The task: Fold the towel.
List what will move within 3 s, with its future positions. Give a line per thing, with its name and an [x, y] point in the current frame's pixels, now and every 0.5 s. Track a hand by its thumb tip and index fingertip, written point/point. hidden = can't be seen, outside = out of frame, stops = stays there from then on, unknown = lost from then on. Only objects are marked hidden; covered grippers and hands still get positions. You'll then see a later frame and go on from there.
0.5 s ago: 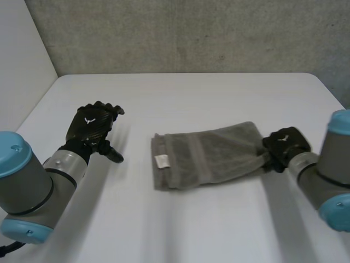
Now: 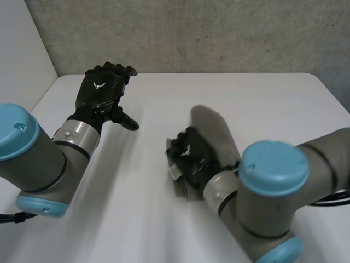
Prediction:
gray towel: [205, 155] [206, 156] [208, 158] [205, 161] [196, 165] [194, 167] [195, 169]
left robot hand: [136, 128]/[135, 73] [159, 145]/[159, 103] [181, 161]/[183, 134] [187, 177]/[191, 154] [169, 191]/[173, 159] [169, 174]/[172, 138] [175, 169]/[176, 136]
right robot hand: [178, 169]/[169, 153] [204, 167]/[194, 140] [229, 165]/[220, 127] [239, 167]/[228, 121] [225, 173]/[212, 127] [215, 176]/[204, 132] [210, 178]/[202, 136]

